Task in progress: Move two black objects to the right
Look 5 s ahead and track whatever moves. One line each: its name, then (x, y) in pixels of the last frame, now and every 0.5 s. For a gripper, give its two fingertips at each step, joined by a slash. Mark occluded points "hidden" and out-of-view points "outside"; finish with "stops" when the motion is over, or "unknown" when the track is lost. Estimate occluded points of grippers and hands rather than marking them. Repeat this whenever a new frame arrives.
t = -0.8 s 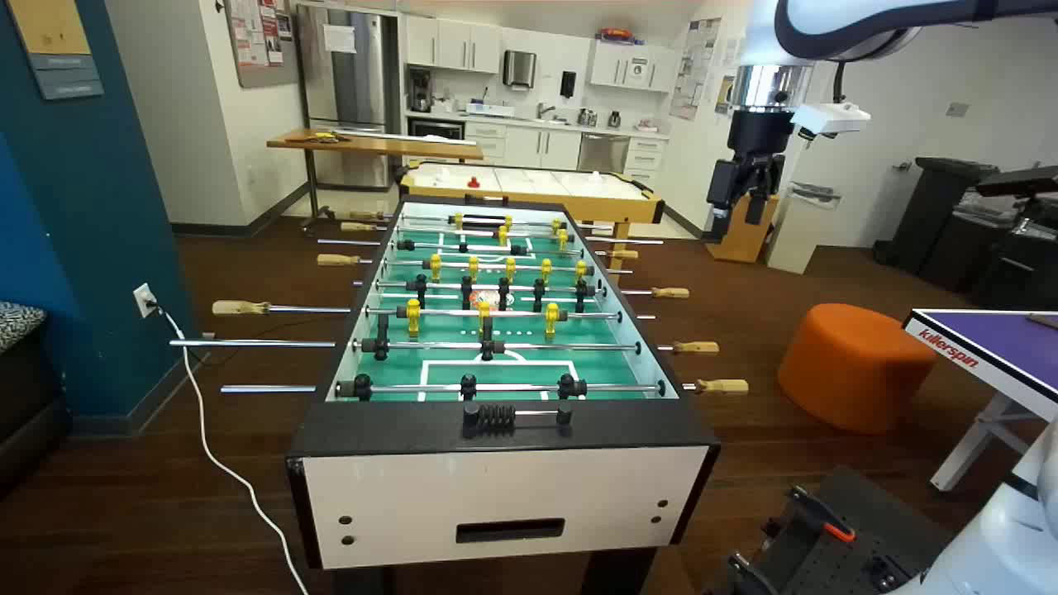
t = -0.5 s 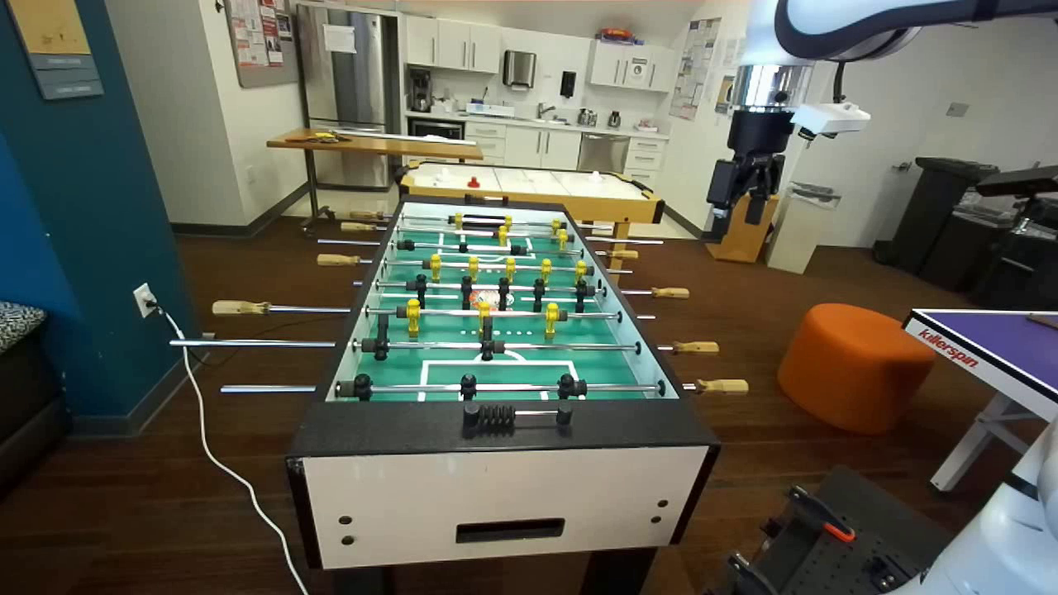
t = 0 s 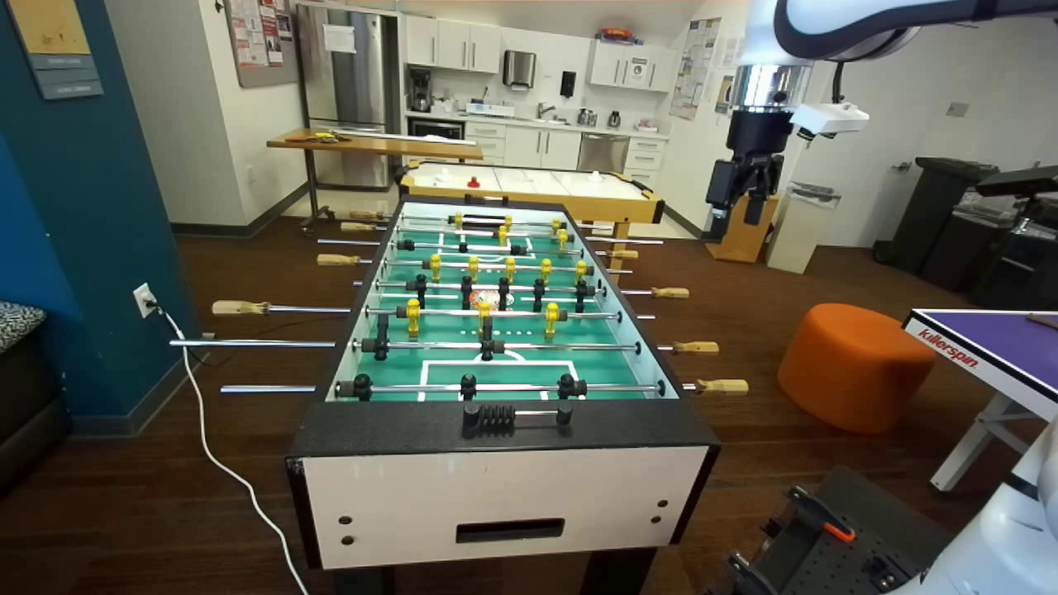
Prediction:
gripper: (747, 223)/(718, 232) (700, 253)/(658, 257) (613, 296)/(561, 296) (608, 299)/(557, 299) (586, 315)/(534, 311) (549, 350)/(499, 340) (548, 351)/(499, 342) (524, 369)/(503, 366) (499, 379)/(499, 378) (499, 387)/(498, 387) (504, 394)/(503, 393)

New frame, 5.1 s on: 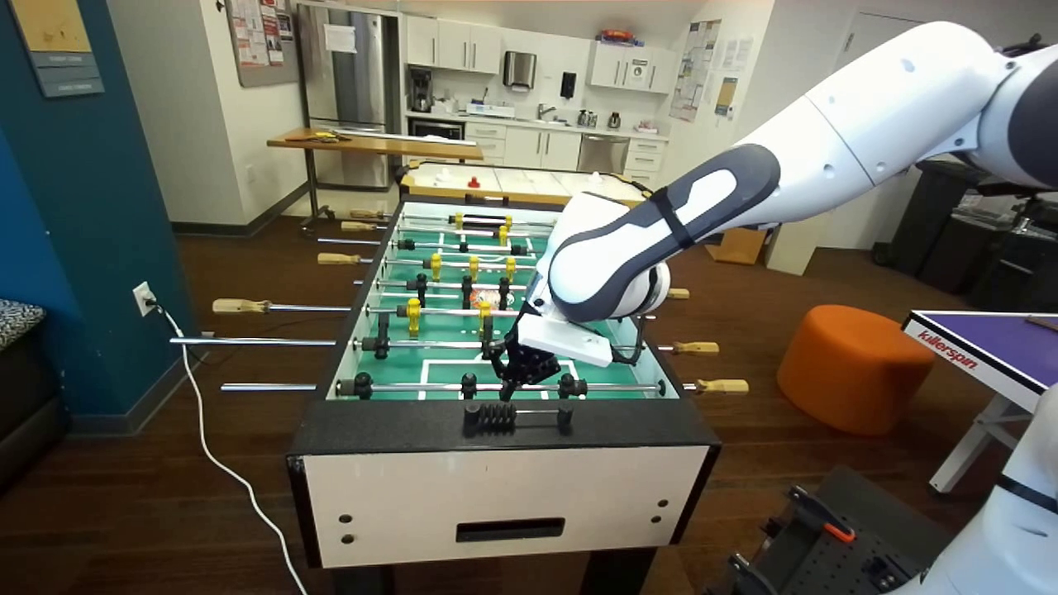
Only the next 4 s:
black score bead: (511, 415) (511, 415) (511, 415) (511, 415) (519, 415) (529, 415) (551, 415) stops
black score bead: (504, 415) (504, 415) (504, 415) (505, 415) (512, 415) (522, 415) (544, 415) stops
gripper: (504, 396)/(503, 396) (503, 405)/(503, 405) (498, 405)/(498, 404) (499, 400)/(499, 400) (507, 399)/(507, 399) (513, 403)/(513, 402) (527, 406)/(527, 406) (540, 403)/(540, 403) (550, 385)/(549, 385)

